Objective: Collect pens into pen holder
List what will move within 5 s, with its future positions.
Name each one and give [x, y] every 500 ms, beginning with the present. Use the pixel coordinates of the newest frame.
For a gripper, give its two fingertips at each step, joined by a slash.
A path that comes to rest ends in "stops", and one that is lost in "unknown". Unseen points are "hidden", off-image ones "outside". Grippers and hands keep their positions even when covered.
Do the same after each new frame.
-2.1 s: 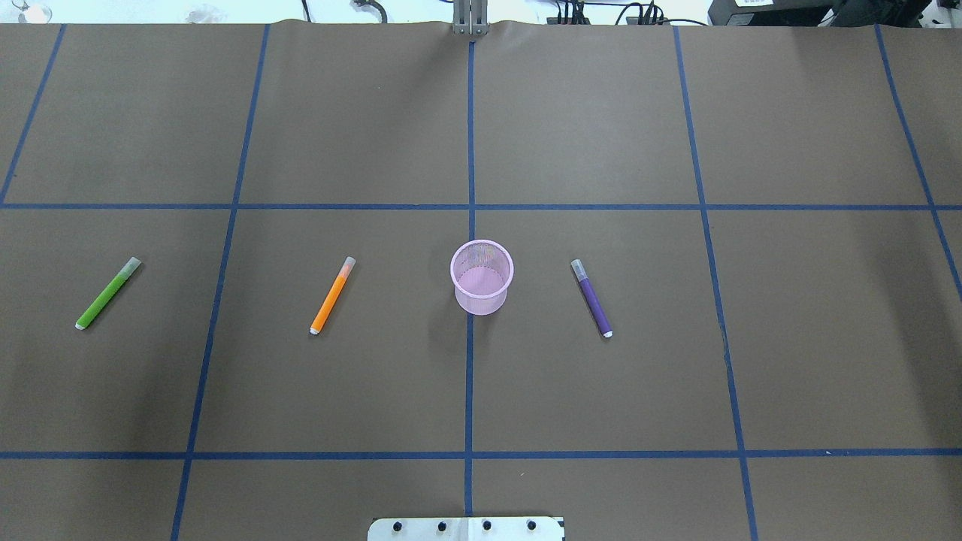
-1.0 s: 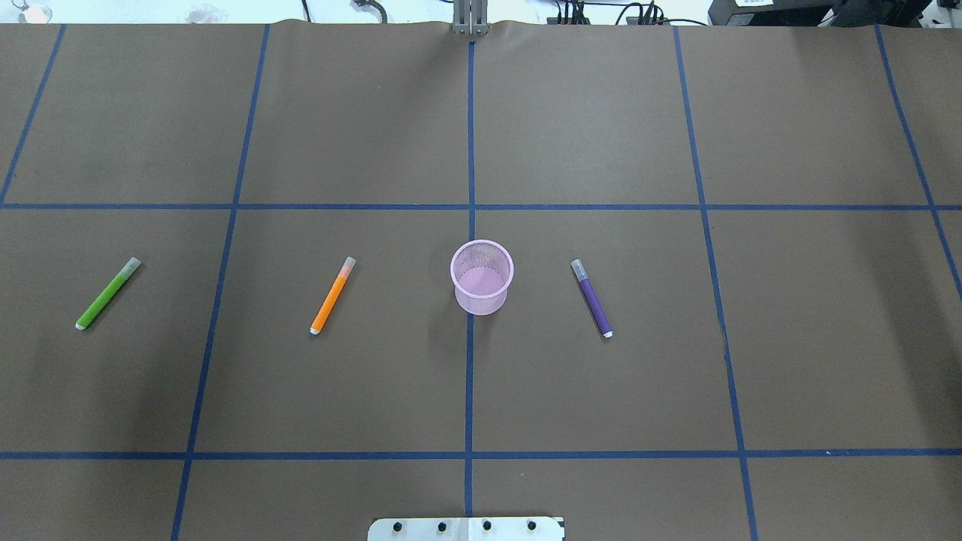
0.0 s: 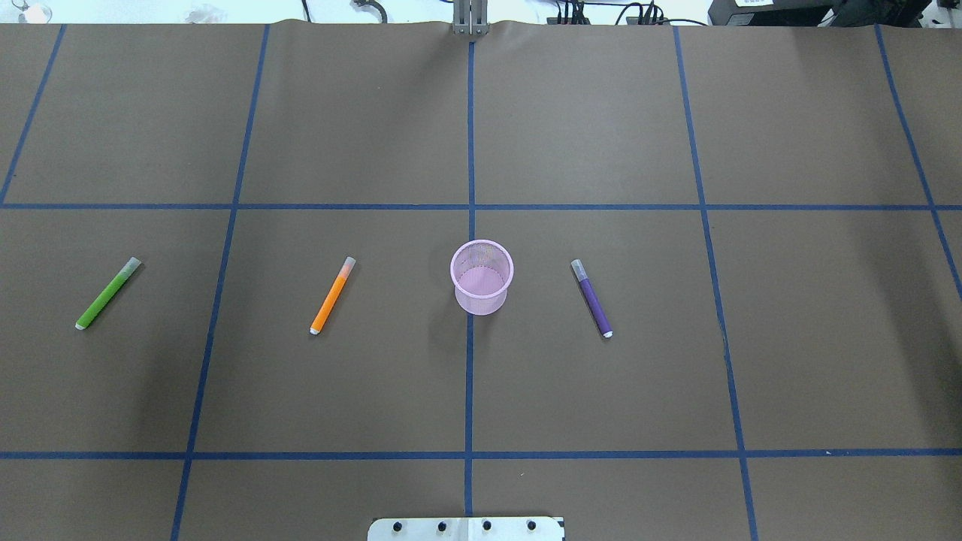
yellow pen: hidden hidden hidden hidden hidden hidden hidden hidden hidden [694, 170] [572, 199]
robot's right gripper: outside outside outside outside outside outside outside outside [908, 193]/[915, 189] [731, 150]/[738, 147] [558, 176]/[566, 173]

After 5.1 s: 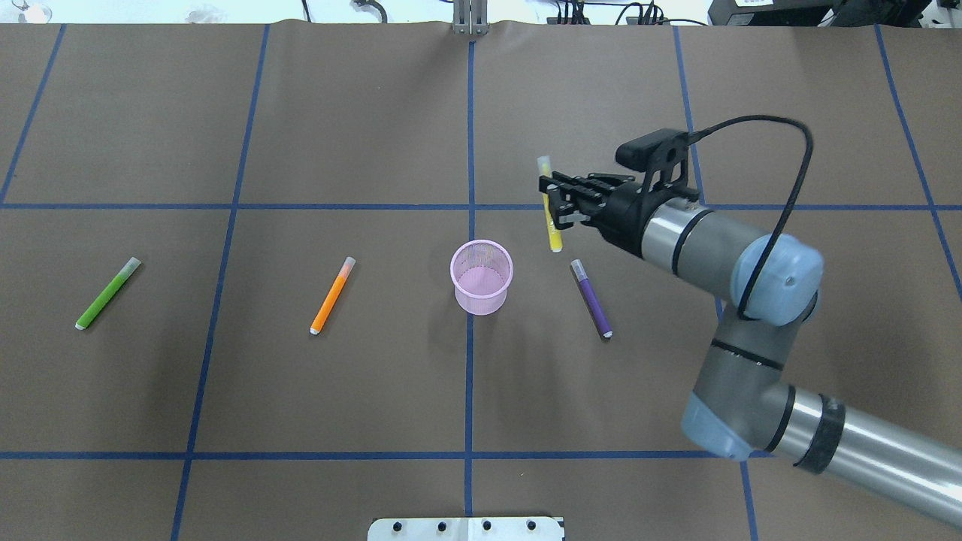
yellow pen: [550, 204] [484, 244] [474, 239] [471, 230] [471, 247] [472, 264] stops
robot's left gripper: outside outside outside outside outside outside outside outside outside/[39, 231] [61, 252]/[106, 274] [100, 269]/[134, 288]
robot's right gripper: [540, 183]/[548, 180] [468, 223]/[478, 219] [459, 211]/[470, 207] [459, 204]/[469, 200] [460, 207]/[472, 203] [439, 230]/[490, 212] [458, 195]/[519, 178] [541, 155]/[601, 146] [667, 107]/[726, 99] [744, 101]/[801, 89] [750, 100]/[806, 88]

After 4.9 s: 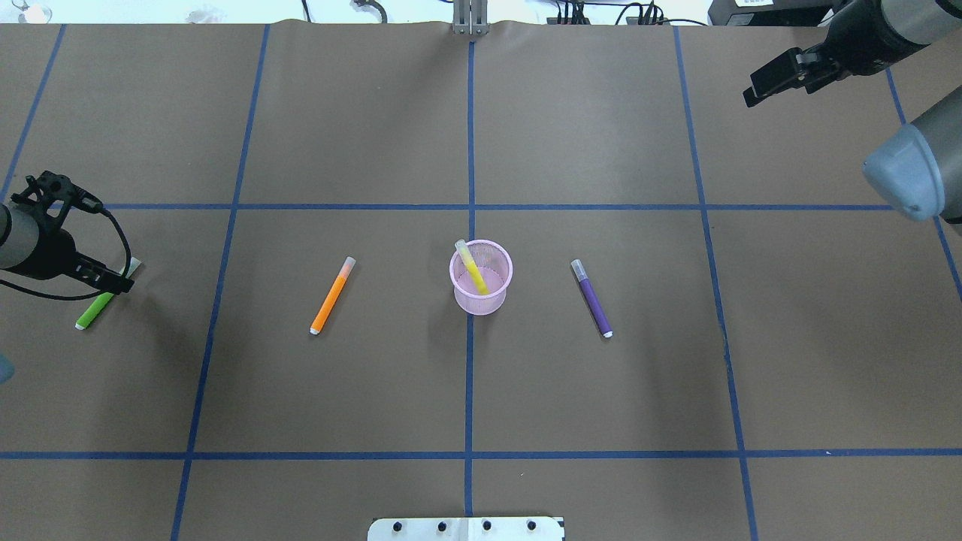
green pen: [108, 293] [108, 294] [108, 295] [108, 295] [108, 295] [108, 295] [109, 295] [110, 296] [110, 295] [131, 276] [158, 252]
robot's left gripper: [95, 267]/[131, 287] [121, 276]/[133, 283] [121, 275]/[134, 283] [122, 275]/[135, 283] [121, 276]/[134, 284] [121, 277]/[133, 284] [124, 278]/[132, 283] [124, 279]/[132, 284] [121, 278]/[132, 285] [125, 278]/[132, 283] [161, 246]/[168, 252]

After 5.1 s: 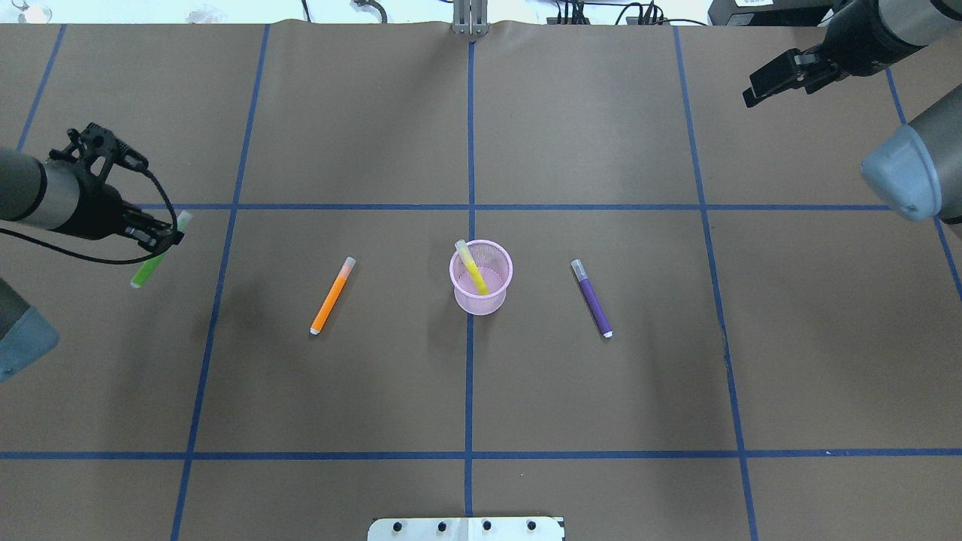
green pen: [161, 249] [275, 209] [382, 173] [423, 195] [465, 216] [488, 245] [484, 264] stops
robot's left gripper: [174, 235]/[181, 241] [276, 155]/[283, 162] [403, 157]/[412, 165] [481, 173]/[490, 180] [492, 189]/[501, 196] [502, 217]/[510, 224] [486, 207]/[522, 242] [473, 194]/[516, 234] [427, 191]/[476, 216] [368, 225]/[421, 240] [330, 255]/[384, 264]

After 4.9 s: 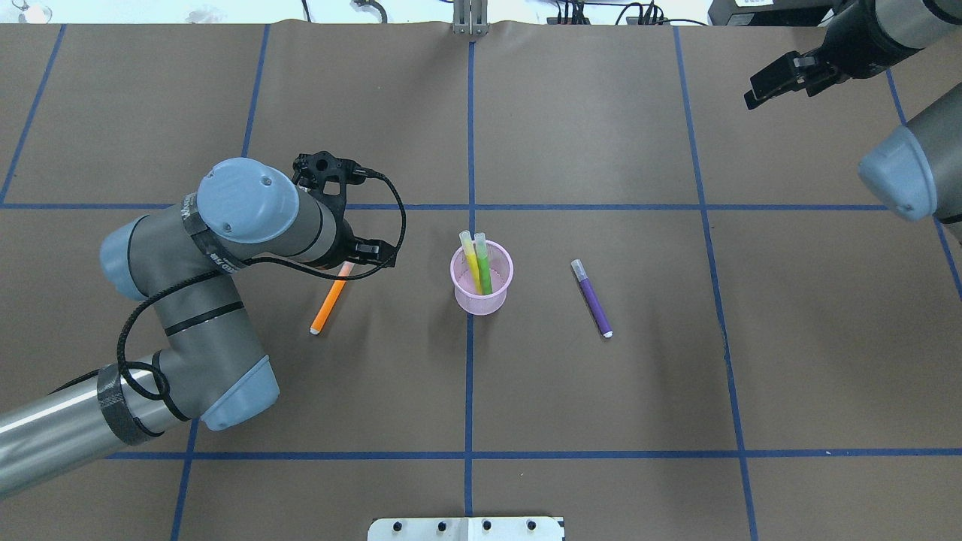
orange pen: [332, 296] [332, 296] [332, 296] [334, 296] [334, 296] [339, 290] [356, 272] [372, 255] [419, 221] [481, 221] [484, 224]
robot's left gripper: [332, 253]/[386, 261] [331, 262]/[381, 270] [339, 265]/[375, 271] [347, 268]/[369, 272] [342, 270]/[363, 275] [339, 279]/[358, 283] [349, 278]/[358, 280] [375, 238]/[384, 243] [427, 192]/[435, 198] [486, 197]/[495, 203] [492, 198]/[500, 205]

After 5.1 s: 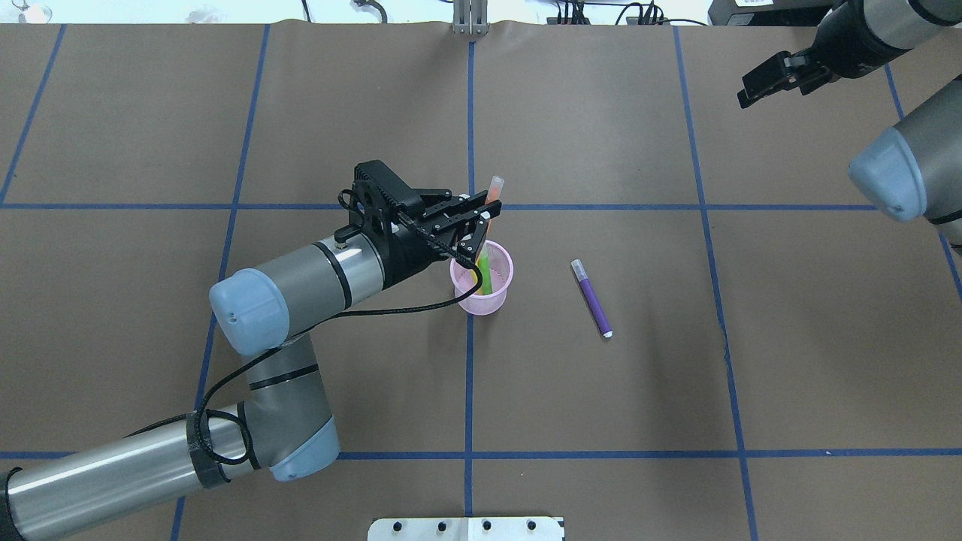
orange pen: [484, 224] [487, 239] [499, 273] stops
robot's left gripper: [492, 198]/[500, 205] [483, 197]/[503, 213] [469, 188]/[513, 225] [452, 163]/[503, 204] [327, 120]/[382, 151] [197, 117]/[254, 143] [168, 126]/[226, 153] stops
robot's right gripper: [744, 102]/[800, 90] [743, 102]/[800, 91] [741, 100]/[798, 88] [735, 98]/[793, 89] [688, 113]/[748, 109] [628, 173]/[687, 167] [574, 235]/[626, 214] [566, 266]/[610, 243] [570, 283]/[604, 269] [568, 290]/[598, 278] [571, 292]/[598, 282]

